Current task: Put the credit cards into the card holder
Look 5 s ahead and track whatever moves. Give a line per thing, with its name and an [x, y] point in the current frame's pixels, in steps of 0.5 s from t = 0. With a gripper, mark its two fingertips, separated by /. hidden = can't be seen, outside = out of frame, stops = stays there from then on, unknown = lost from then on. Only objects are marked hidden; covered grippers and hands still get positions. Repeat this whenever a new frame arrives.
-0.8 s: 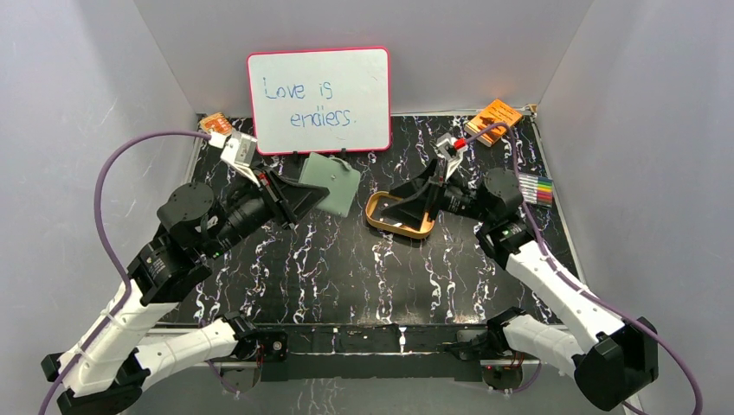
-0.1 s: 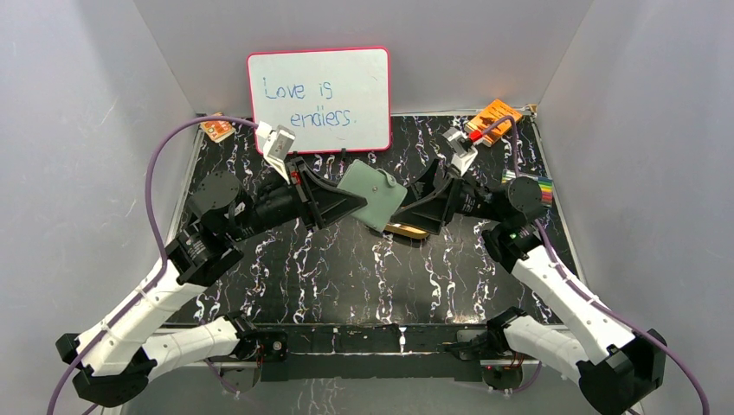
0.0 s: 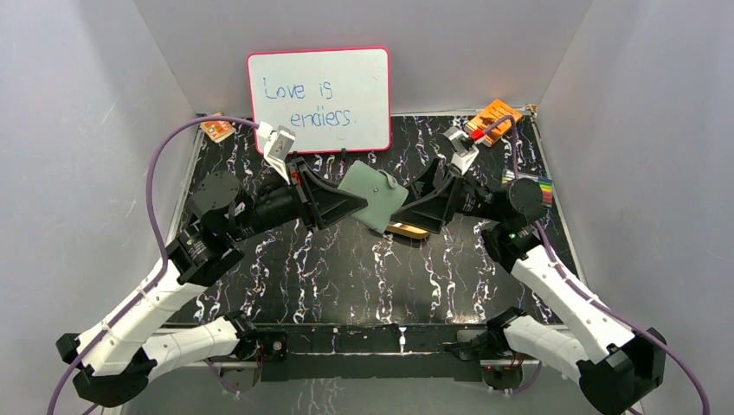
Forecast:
green card holder: [372, 195] [375, 199] [378, 186] [380, 174] [379, 172] [378, 173] [367, 174] [350, 176] [338, 193] stops
robot's left gripper: [365, 197]/[367, 199] [369, 201]/[370, 203] [367, 194]/[375, 207] [368, 179]/[376, 185] [378, 174]/[383, 176] [373, 170]/[375, 171] [374, 171]/[375, 172] [346, 173]/[348, 172] [336, 195]/[339, 194] stops
robot's right gripper: [391, 213]/[385, 198] [384, 210]/[378, 202] [382, 202]/[380, 201] [386, 185]/[385, 184] [384, 182]/[383, 181] [383, 185]/[382, 184] [381, 187]/[380, 186] [393, 196]/[402, 188] [369, 186]/[383, 179] [359, 195]/[369, 189] [360, 191]/[363, 189]

